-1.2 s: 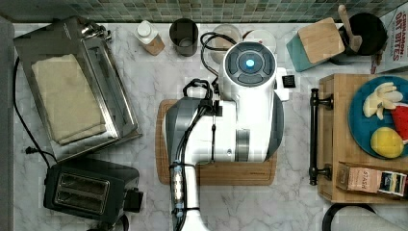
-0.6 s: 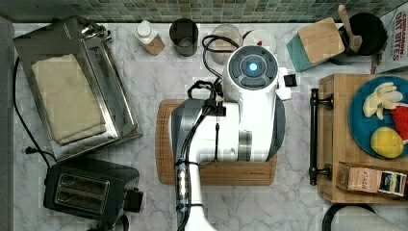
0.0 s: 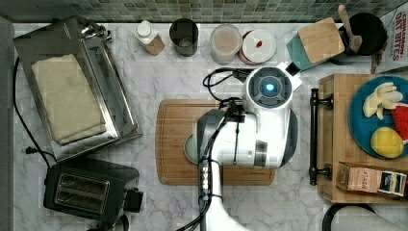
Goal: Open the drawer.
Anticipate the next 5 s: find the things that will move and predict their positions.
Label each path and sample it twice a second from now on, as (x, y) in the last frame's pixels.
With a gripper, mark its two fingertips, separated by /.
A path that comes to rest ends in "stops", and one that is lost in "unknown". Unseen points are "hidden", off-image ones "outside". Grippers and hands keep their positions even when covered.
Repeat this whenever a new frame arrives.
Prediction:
wooden drawer with black handle: (361, 136) (361, 136) (361, 136) (361, 136) (361, 136) (361, 136) (361, 136) (361, 136) (352, 136) (321, 136) (299, 136)
gripper: (274, 107)/(243, 106) (310, 116)/(279, 113) (332, 118)/(301, 112) (332, 121)/(301, 118) (327, 126)/(299, 122) (324, 124)/(296, 120) (319, 128)/(292, 124) (318, 130)/(291, 125) (311, 131)/(286, 123) (272, 127)/(247, 120) (250, 127)/(225, 120)

